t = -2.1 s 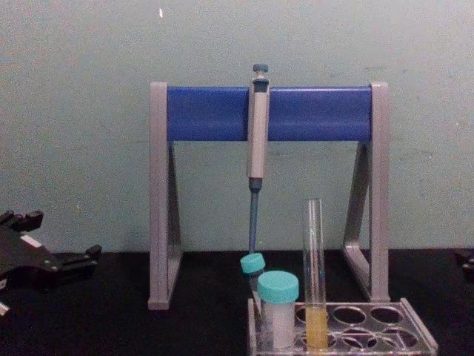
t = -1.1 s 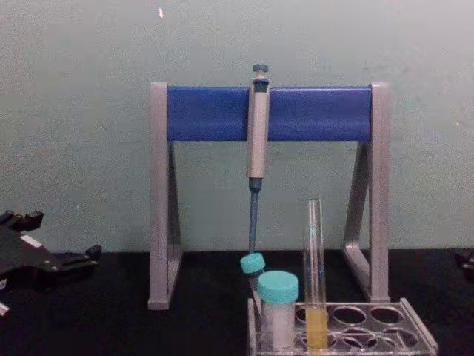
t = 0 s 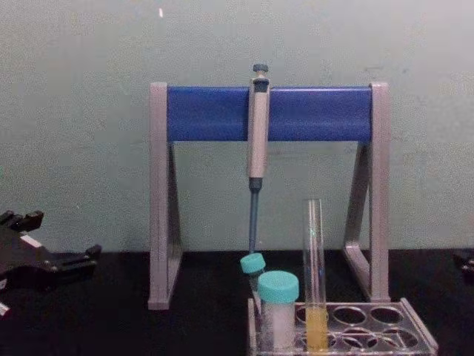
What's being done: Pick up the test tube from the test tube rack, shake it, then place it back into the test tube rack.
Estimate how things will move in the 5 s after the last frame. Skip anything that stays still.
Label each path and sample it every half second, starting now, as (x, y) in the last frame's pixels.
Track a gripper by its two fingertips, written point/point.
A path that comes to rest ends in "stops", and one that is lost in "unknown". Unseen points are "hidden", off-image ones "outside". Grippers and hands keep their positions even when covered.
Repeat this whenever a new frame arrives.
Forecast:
glass test tube with yellow liquid: (315, 294) (315, 294) (315, 294) (315, 294) (315, 294) (315, 294) (315, 294) (317, 293) (320, 290) (322, 287) (328, 257)
robot's right gripper: (460, 256)/outside (430, 261)/outside (374, 266)/(422, 241) (326, 260)/(371, 240) (292, 253)/(337, 237) (287, 255)/(331, 238) (291, 253)/(328, 239) (302, 248)/(319, 242) (307, 247)/(317, 243) (306, 242)/(316, 237) (307, 219)/(318, 213)

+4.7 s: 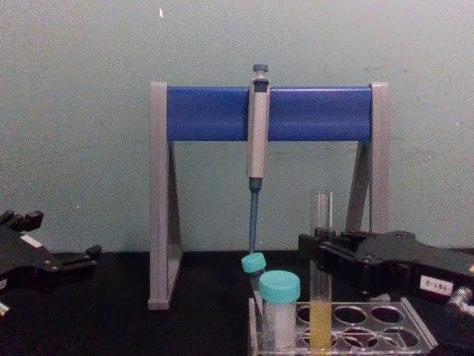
glass test tube with yellow liquid: (321, 287) (332, 237) (342, 197) (358, 186) (373, 189) (365, 185) (356, 182) (380, 190) (370, 198) (357, 192) (361, 177)
robot's right gripper: (304, 242)/(315, 236) (313, 188)/(324, 182) (330, 146)/(342, 141) (340, 137)/(352, 133) (373, 152)/(384, 147) (324, 149)/(336, 145) (340, 137)/(352, 133) (370, 143)/(382, 139) (366, 156)/(378, 152) (328, 137)/(340, 134) (351, 131)/(363, 128)

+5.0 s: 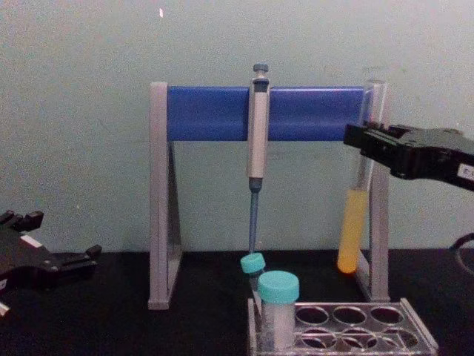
glass test tube with yellow liquid: (361, 177) (396, 188) (361, 185) (346, 185) (353, 185) (353, 185) (349, 186) (344, 201) (338, 226) (329, 250) (320, 269)
robot's right gripper: (351, 131)/(363, 128) (382, 139)/(394, 135) (332, 150)/(344, 146) (332, 140)/(344, 136) (342, 140)/(354, 136) (341, 140)/(353, 136) (338, 136)/(349, 132) (330, 148)/(341, 144) (322, 177)/(333, 172) (318, 192)/(328, 187) (303, 223)/(313, 217)

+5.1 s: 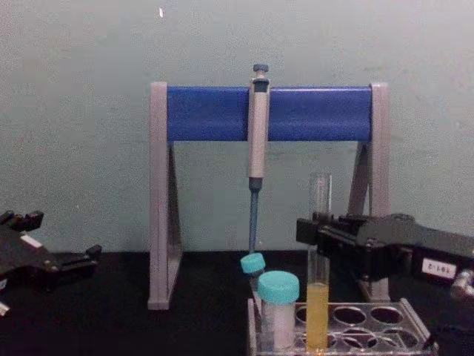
glass test tube with yellow liquid: (318, 272) (315, 288) (317, 293) (314, 294) stops
robot's right gripper: (302, 226)/(312, 220) (297, 244)/(308, 238) (299, 249)/(310, 242) (299, 249)/(310, 242) (288, 253)/(315, 236) (280, 259)/(324, 232) (298, 194)/(344, 173) (405, 158)/(469, 145) (436, 264)/outside (436, 298)/outside (436, 297)/outside

